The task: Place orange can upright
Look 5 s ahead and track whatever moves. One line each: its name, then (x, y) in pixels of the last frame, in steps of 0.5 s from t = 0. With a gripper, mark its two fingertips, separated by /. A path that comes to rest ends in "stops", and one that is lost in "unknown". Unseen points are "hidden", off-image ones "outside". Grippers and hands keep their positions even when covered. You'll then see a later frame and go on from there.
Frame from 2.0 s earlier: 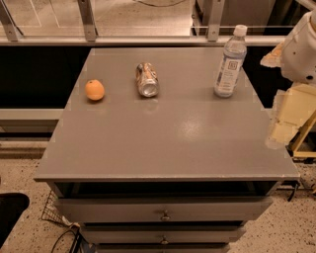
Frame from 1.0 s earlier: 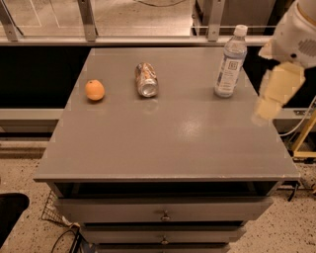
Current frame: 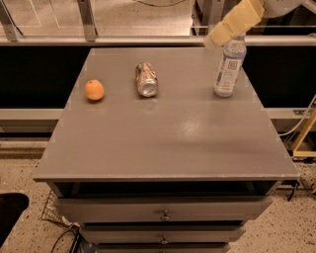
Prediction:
clear plastic water bottle: (231, 64) (231, 64) (231, 64) (230, 63) (228, 61) (227, 61) (227, 61) (227, 61) (227, 61) (227, 61) (212, 75)
robot gripper: (208, 45)/(232, 13) (203, 41)/(229, 11) (196, 40)/(222, 11) (184, 39)/(212, 11) (173, 37)/(204, 12) (172, 36)/(203, 11) (171, 36)/(203, 10) (171, 36)/(203, 10) (171, 36)/(203, 10) (171, 36)/(203, 10) outside

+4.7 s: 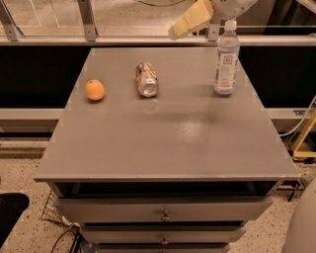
clear plastic water bottle: (227, 61) (204, 82) (184, 89) (173, 94) (179, 107) (177, 101) (178, 103) (178, 106) (178, 106) (178, 104) (177, 103)
robot gripper: (171, 36)/(203, 10) outside outside outside outside outside outside (168, 29)/(230, 12) (157, 41)/(221, 24) (149, 43)/(212, 26) (136, 49)/(197, 33)

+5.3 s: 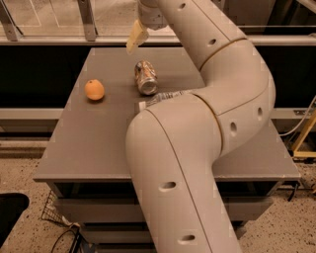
orange can: (146, 78) (146, 78) (146, 78) (146, 78) (146, 78) (147, 78) (149, 77) (148, 75) (148, 72) (160, 56) (175, 43)
robot gripper: (129, 52)/(188, 38) (125, 57)/(184, 44) (124, 59)/(183, 49) (122, 65)/(180, 57) (120, 71)/(178, 65) (130, 75)/(166, 72) (136, 79)/(160, 75) (135, 76)/(159, 72) (134, 73)/(159, 69) (146, 53)/(171, 49) (160, 40)/(180, 32)

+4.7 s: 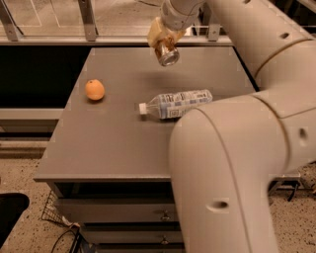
orange can: (165, 49) (180, 40) (187, 38) (190, 40) (175, 39) (155, 39) (144, 43) (144, 45) (143, 51) (141, 58) (142, 69)
robot gripper: (151, 45)/(175, 42) (165, 37)/(182, 28) (172, 36)/(185, 25) (176, 38)/(186, 27) (161, 40)/(171, 26) (142, 43)/(151, 26) (133, 50)/(142, 29) (133, 52)/(142, 31) (131, 57)/(141, 37) (129, 63)/(139, 43) (130, 72)/(140, 53)

